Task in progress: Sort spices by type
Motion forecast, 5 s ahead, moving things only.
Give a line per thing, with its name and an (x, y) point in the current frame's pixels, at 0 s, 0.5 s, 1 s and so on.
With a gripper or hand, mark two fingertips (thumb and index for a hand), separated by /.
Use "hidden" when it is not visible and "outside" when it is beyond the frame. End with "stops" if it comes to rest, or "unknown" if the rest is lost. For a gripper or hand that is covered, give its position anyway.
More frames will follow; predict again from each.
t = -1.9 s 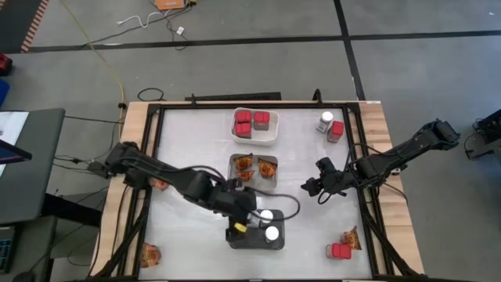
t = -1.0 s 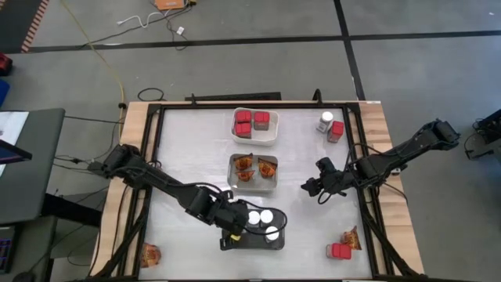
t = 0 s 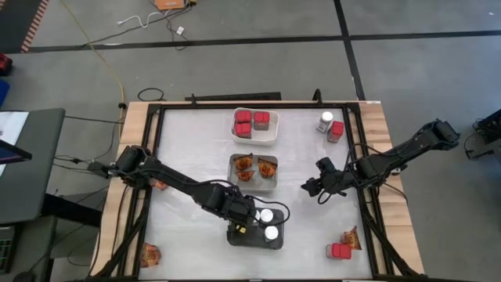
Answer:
orange spice packet: (150, 255) (150, 255) (150, 255) hidden hidden hidden hidden (197, 182) (224, 170) (251, 165) (258, 170)
robot's left gripper: (242, 209)/(243, 225) (238, 201)/(242, 218) (191, 202)/(203, 212) (135, 242)/(152, 248) (134, 256)/(150, 261) (139, 256)/(150, 259) (153, 246)/(153, 246) (173, 200)/(173, 200) (211, 164)/(211, 164) (252, 162)/(252, 162) (255, 174)/(255, 174)

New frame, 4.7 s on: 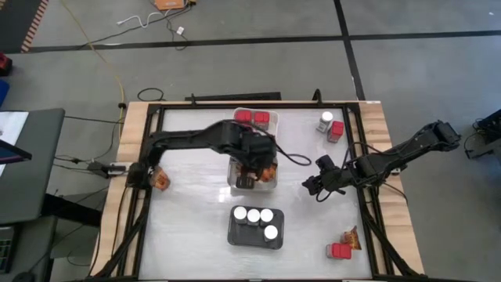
robot's left gripper: (256, 167)/(256, 167) (255, 177)/(255, 177) (259, 170)/(259, 170) (262, 168)/(262, 170) (262, 162)/(262, 166) (264, 159)/(264, 164) (265, 164)/(265, 168) (240, 166)/(241, 170) (222, 159)/(222, 164) (210, 161)/(211, 165) (207, 161)/(207, 166)
robot's right gripper: (302, 185)/(311, 180) (304, 184)/(313, 180) (304, 184)/(313, 180) (304, 184)/(313, 180) (304, 184)/(313, 180) (304, 184)/(313, 180) (304, 183)/(314, 178) (303, 182)/(312, 177) (300, 179)/(312, 174) (296, 172)/(308, 170) (304, 170)/(321, 163)

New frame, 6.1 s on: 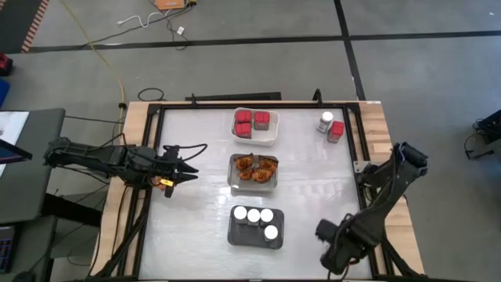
red-lidded spice container: hidden hidden hidden hidden (294, 175) (265, 130) (257, 122) hidden hidden hidden (262, 134)
robot's left gripper: (199, 172)/(198, 176) (199, 173)/(198, 177) (199, 173)/(198, 177) (199, 172)/(199, 176) (199, 171)/(199, 175) (200, 160)/(201, 164) stops
robot's right gripper: (332, 257)/(343, 238) (337, 260)/(339, 238) (339, 259)/(341, 240) (326, 243)/(331, 231) (294, 182)/(302, 172) (263, 131)/(269, 119) (263, 131)/(264, 120) (264, 138)/(264, 127) (264, 140)/(264, 128) (261, 134)/(263, 121) (279, 122)/(287, 111)

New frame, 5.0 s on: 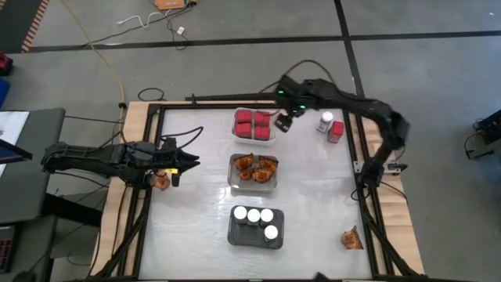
white-lidded spice jar: (325, 122) (325, 122) (325, 122) (325, 122) (325, 122) hidden hidden hidden hidden hidden (311, 232)
robot's right gripper: (279, 122)/(287, 111) (324, 111)/(338, 108) (326, 117)/(338, 111) (323, 122)/(331, 113) (326, 130)/(331, 121) (314, 131)/(320, 124) (307, 176)/(317, 172) (308, 226)/(320, 226) (299, 236)/(317, 238) (310, 235)/(329, 230) (332, 228)/(327, 209)

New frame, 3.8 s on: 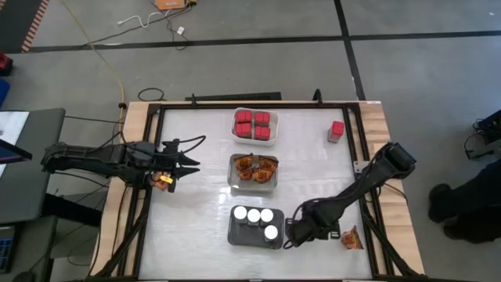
white-lidded spice jar: hidden hidden (311, 232) (311, 232) (311, 232) (311, 232) hidden hidden hidden (258, 208) hidden
robot's right gripper: (303, 236)/(315, 237) (304, 235)/(323, 236) (321, 231)/(330, 216) (329, 221)/(318, 204) (324, 224)/(308, 213) (321, 233)/(305, 224) (319, 238)/(303, 231) (314, 238)/(304, 231) (296, 223)/(293, 209) (255, 220)/(256, 206) (247, 241)/(249, 228)

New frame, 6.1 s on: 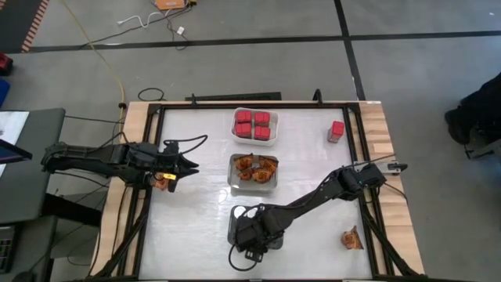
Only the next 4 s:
human hand: outside outside outside outside outside (487, 55)/(481, 54) (456, 55)/(449, 57) (471, 64)/(465, 64) outside
robot's left gripper: (199, 166)/(199, 170) (199, 166)/(199, 170) (199, 167)/(199, 171) (201, 166)/(201, 169) (222, 171)/(224, 174) (215, 171)/(217, 173) (210, 171)/(212, 174) (209, 172)/(211, 175) (205, 171)/(207, 173)
robot's right gripper: (253, 245)/(259, 226) (252, 246)/(258, 226) (267, 233)/(274, 215) (298, 228)/(307, 211) (312, 216)/(320, 202) (306, 213)/(308, 200) (299, 225)/(299, 215) (283, 234)/(283, 234) (277, 235)/(277, 235)

